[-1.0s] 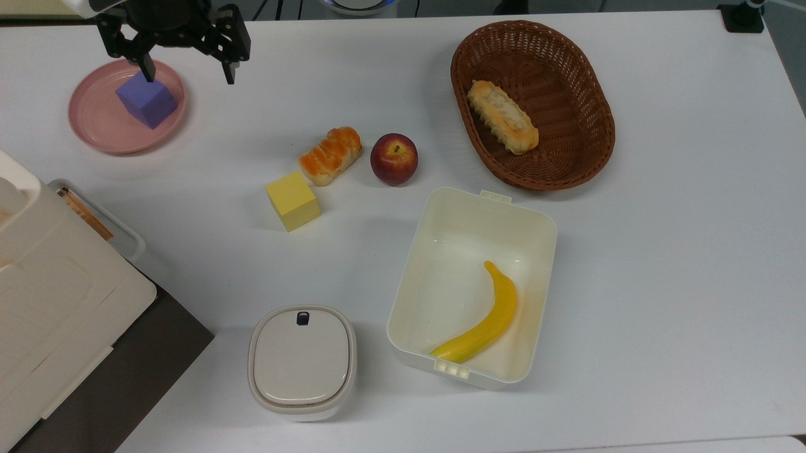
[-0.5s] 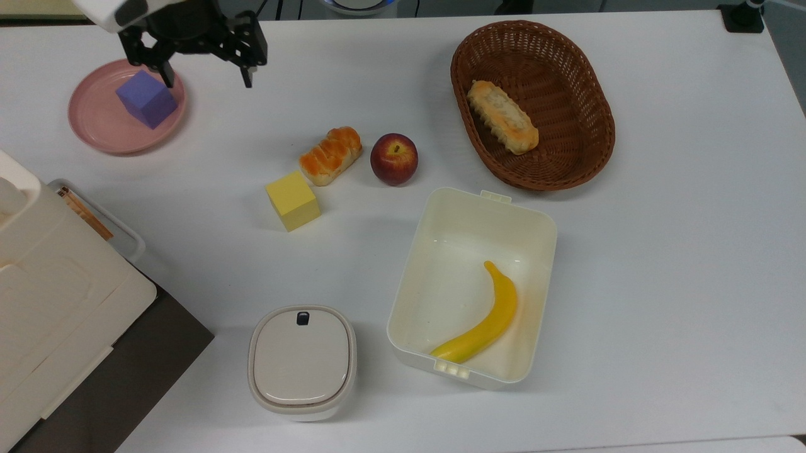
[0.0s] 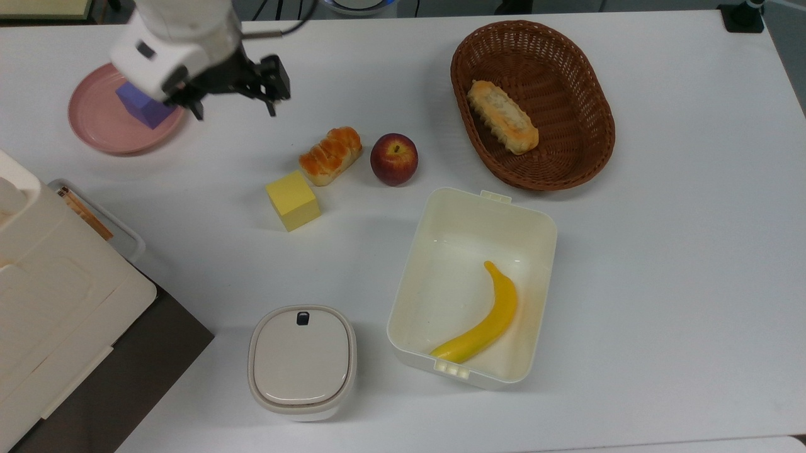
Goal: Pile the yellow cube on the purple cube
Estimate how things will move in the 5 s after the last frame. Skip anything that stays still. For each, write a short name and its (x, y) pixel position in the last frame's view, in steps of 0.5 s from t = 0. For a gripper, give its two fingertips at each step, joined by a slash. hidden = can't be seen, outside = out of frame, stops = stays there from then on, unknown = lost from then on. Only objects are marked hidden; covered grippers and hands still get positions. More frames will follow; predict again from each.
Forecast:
yellow cube: (293, 201) (293, 201) (293, 201) (293, 201) (292, 200) (265, 176) (190, 109) (162, 86) (139, 72) (140, 62) (130, 65)
gripper: (202, 112)/(268, 109) (243, 150)/(301, 139) (252, 186)/(307, 173) (261, 197)/(314, 183) (278, 209)/(308, 203) (259, 179)/(287, 174) (169, 105)/(200, 101) (143, 87)/(173, 84) (113, 68)/(144, 65) (124, 56)/(152, 53) (112, 63)/(140, 60)

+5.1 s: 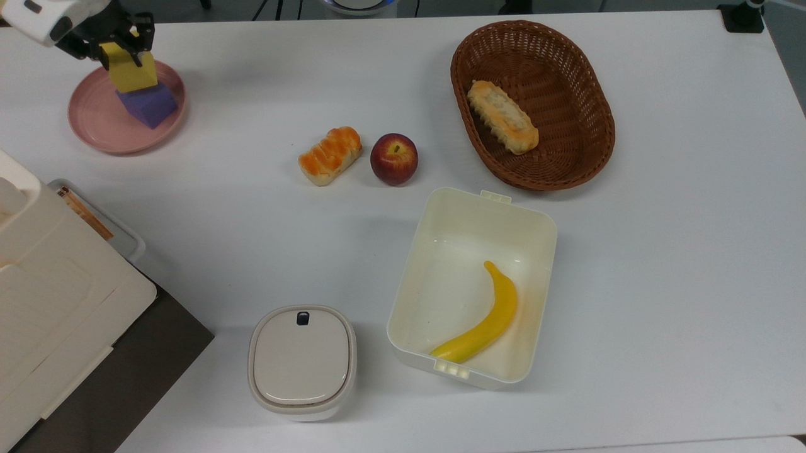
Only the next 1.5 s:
gripper: (111, 65)/(139, 62) (107, 76)/(143, 72) (75, 56)/(140, 50) (143, 60)/(214, 55)

